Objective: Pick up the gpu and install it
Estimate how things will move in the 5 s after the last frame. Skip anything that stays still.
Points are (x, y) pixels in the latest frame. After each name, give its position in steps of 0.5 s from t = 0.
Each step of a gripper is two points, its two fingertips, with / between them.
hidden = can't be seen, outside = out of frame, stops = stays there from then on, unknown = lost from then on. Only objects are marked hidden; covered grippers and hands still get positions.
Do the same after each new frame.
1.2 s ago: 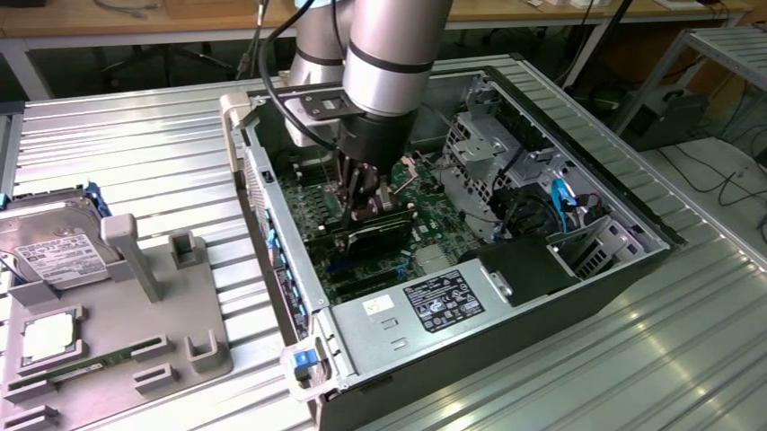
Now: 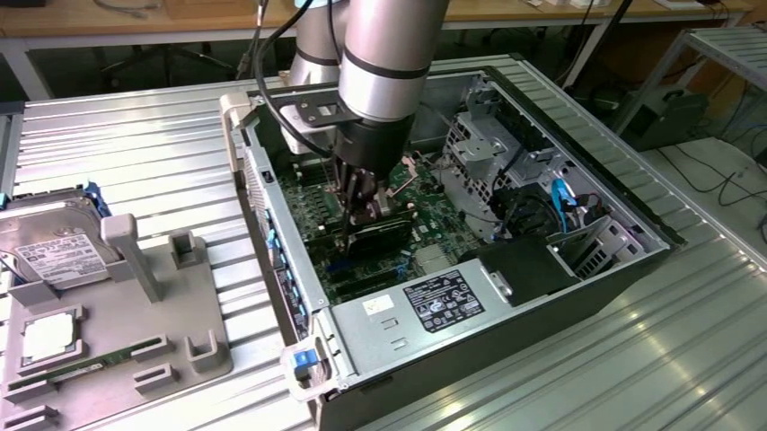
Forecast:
gripper: (351, 229)/(352, 229) (351, 230)/(351, 230) (351, 232)/(351, 232) (351, 234)/(351, 234) (351, 238)/(351, 238) (351, 238)/(351, 238) (351, 232)/(352, 233) (352, 229)/(352, 229) (344, 231)/(345, 231) (327, 233)/(328, 234) (315, 234)/(315, 235)

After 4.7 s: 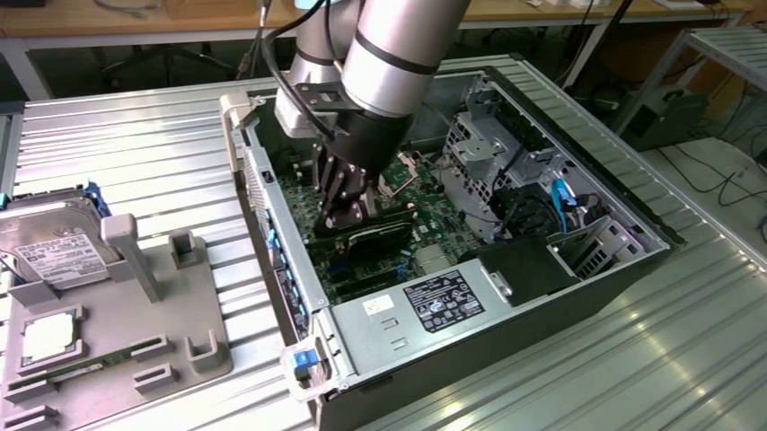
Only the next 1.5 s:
gripper: (322, 234)/(323, 234) (310, 235)/(310, 235) (306, 234)/(306, 235) (303, 236)/(303, 236)

